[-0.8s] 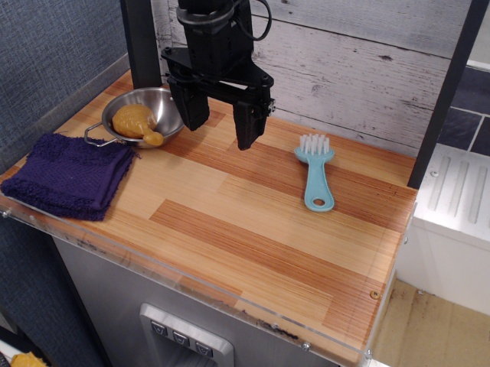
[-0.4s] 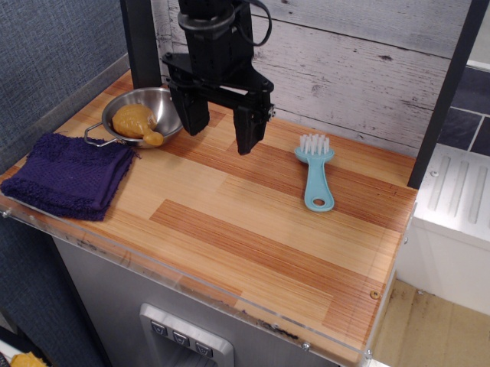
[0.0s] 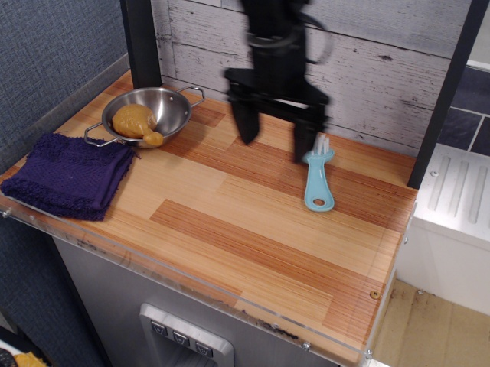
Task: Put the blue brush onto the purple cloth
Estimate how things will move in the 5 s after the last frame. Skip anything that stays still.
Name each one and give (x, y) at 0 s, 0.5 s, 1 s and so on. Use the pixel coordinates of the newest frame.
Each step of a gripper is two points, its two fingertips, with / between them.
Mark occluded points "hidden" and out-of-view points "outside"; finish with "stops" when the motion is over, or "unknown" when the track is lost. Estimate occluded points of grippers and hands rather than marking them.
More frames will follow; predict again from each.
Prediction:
blue brush with white bristles: (316, 170) (316, 170) (314, 169) (303, 156) (288, 135) (160, 138) (73, 141) (49, 143) (47, 152) (63, 161) (70, 162)
black robot gripper: (247, 143)/(299, 162) (270, 152)/(323, 171) (283, 163)/(335, 181) (280, 159)/(319, 172) (275, 142)/(297, 148) (149, 142)/(172, 149) (62, 143)/(86, 151) (35, 146)/(58, 155) (27, 152)/(61, 167) (56, 140)/(100, 160) (129, 118)/(178, 135)

